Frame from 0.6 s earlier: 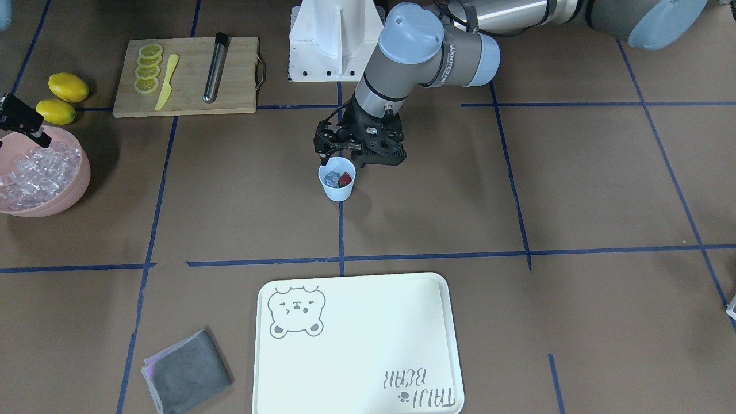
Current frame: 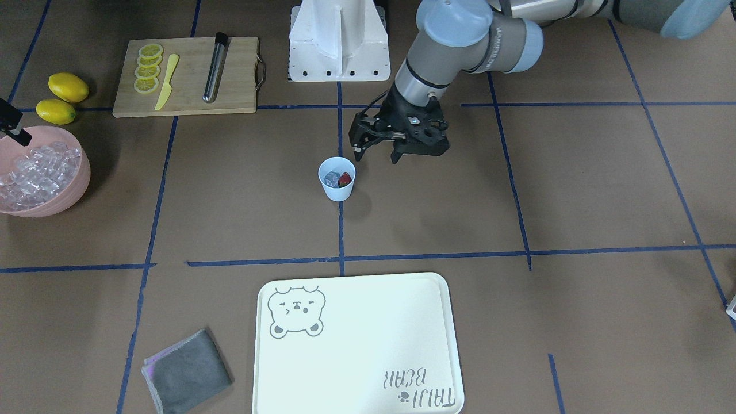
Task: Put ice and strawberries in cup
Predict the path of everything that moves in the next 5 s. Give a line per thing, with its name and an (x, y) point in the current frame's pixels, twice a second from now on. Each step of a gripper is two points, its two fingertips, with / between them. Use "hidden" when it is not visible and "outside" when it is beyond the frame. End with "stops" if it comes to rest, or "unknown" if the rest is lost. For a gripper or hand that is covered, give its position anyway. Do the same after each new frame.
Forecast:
robot's left gripper: (393, 157)/(359, 154) (523, 142)/(487, 134) (709, 124)/(668, 112) outside outside outside outside outside outside outside outside
robot's right gripper: (27, 144)/outside outside outside outside outside outside outside outside outside outside outside

